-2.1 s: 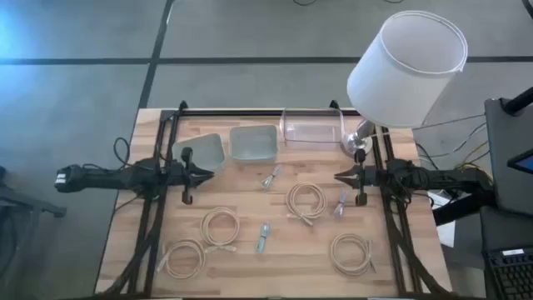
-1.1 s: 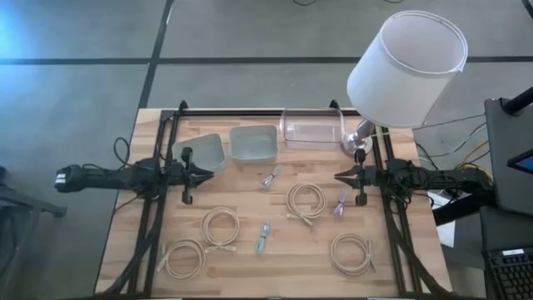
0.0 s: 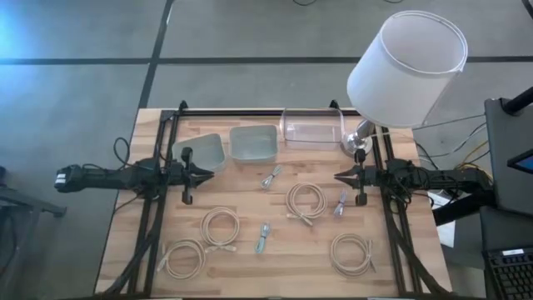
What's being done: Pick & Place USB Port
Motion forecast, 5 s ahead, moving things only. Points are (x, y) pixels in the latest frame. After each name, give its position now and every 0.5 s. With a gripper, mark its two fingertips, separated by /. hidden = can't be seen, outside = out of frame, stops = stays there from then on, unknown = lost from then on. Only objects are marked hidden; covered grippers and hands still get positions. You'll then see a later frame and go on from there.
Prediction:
robot's left gripper: (215, 175)/(215, 177) (215, 175)/(215, 177) (215, 175)/(215, 177) (215, 175)/(215, 177) (215, 175)/(215, 177) (215, 175)/(215, 177) (215, 174)/(215, 176) (211, 167)/(211, 169) (222, 161)/(222, 170) (246, 165)/(246, 174) (268, 181)/(269, 189)
robot's right gripper: (334, 177)/(334, 176) (334, 177)/(334, 177) (334, 177)/(334, 177) (334, 177)/(334, 177) (334, 177)/(334, 177) (335, 176)/(335, 176) (339, 165)/(339, 165) (352, 154)/(352, 153) (337, 159)/(338, 154) (323, 169)/(324, 161) (319, 171)/(320, 166)

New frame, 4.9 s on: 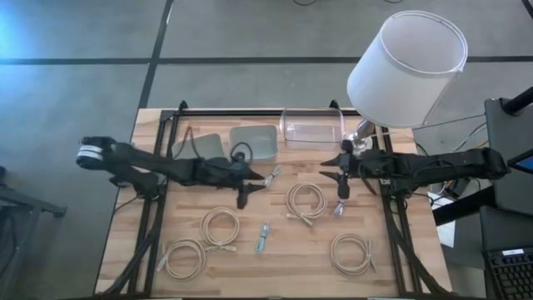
small white bundled cable: (272, 177) (272, 177) (272, 177) (271, 177) (268, 175) (258, 161) (253, 147) stops
robot's left gripper: (265, 178)/(266, 186) (270, 177)/(274, 184) (268, 177)/(272, 183) (269, 179)/(270, 181) (272, 179)/(273, 180) (257, 156)/(258, 157) (250, 142)/(250, 143) (249, 145)/(251, 147) (257, 142)/(261, 146) (267, 187)/(268, 192) (264, 217)/(266, 222)

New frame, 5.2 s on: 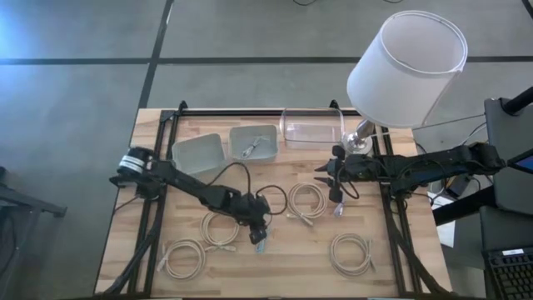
small teal bundled cable: (262, 238) (265, 235) (268, 218) (270, 204) hidden hidden hidden hidden hidden hidden hidden
robot's left gripper: (266, 224)/(268, 229) (270, 223)/(271, 227) (272, 197)/(273, 201) (273, 198)/(273, 198) (275, 192)/(275, 192) (263, 146)/(263, 146) (260, 136)/(260, 136) (261, 138)/(262, 139) (266, 137)/(268, 142) (260, 140)/(263, 146) (249, 151)/(252, 157)
robot's right gripper: (314, 178)/(315, 172) (314, 177)/(315, 172) (314, 178)/(315, 172) (314, 177)/(315, 172) (314, 177)/(315, 172) (314, 177)/(314, 172) (314, 177)/(314, 172) (314, 177)/(314, 172) (314, 177)/(314, 172) (313, 178)/(314, 171) (331, 190)/(334, 185)

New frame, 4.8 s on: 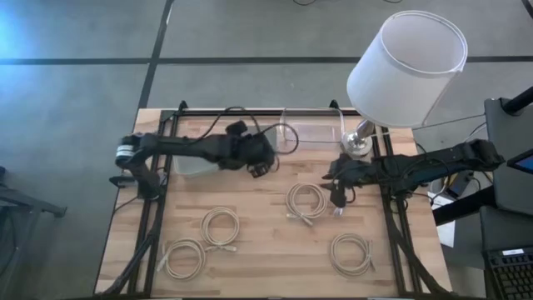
small lavender bundled cable: (341, 203) (341, 203) (341, 203) hidden hidden (311, 184) (308, 181) (303, 178) stops
robot's left gripper: (254, 141)/(257, 147) (242, 156)/(246, 161) (242, 159)/(246, 164) (244, 159)/(248, 164) (244, 159)/(248, 164) (253, 168)/(256, 174) (265, 177)/(266, 183) (279, 178)/(280, 184) (298, 177)/(300, 186) (302, 178)/(304, 190) (304, 174)/(305, 182)
robot's right gripper: (321, 186)/(323, 180) (339, 196)/(343, 192) (342, 197)/(347, 194) (339, 199)/(344, 197) (340, 198)/(341, 198) (316, 186)/(316, 186) (303, 179)/(303, 179) (298, 175)/(299, 174) stops

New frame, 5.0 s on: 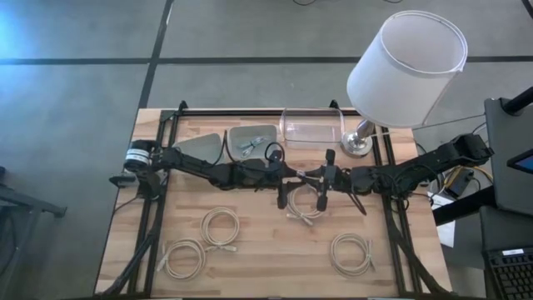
small lavender bundled cable: (301, 176) (301, 176) (300, 177) (290, 170) (272, 148) (261, 145) stops
robot's left gripper: (304, 174)/(305, 182) (304, 176)/(304, 179) (303, 177)/(304, 179) (289, 177)/(289, 180) (268, 139)/(270, 141) (253, 136)/(255, 138) (252, 136)/(255, 142) (255, 140)/(258, 149) (243, 168)/(246, 177) (229, 199)/(230, 208) (228, 209)/(229, 217)

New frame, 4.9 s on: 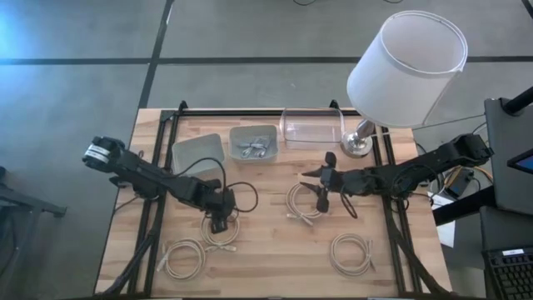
coiled beige cable: (220, 228) (233, 225) (227, 199) (211, 151) (203, 144) (205, 148) (208, 152) stops
robot's left gripper: (227, 208)/(228, 216) (233, 210)/(233, 214) (239, 182)/(239, 183) (207, 135)/(208, 136) (191, 127)/(192, 128) (197, 139)/(198, 140) (194, 141)/(197, 143) (196, 139)/(200, 144) (207, 141)/(212, 146) (215, 181)/(216, 189) (199, 229)/(197, 237)

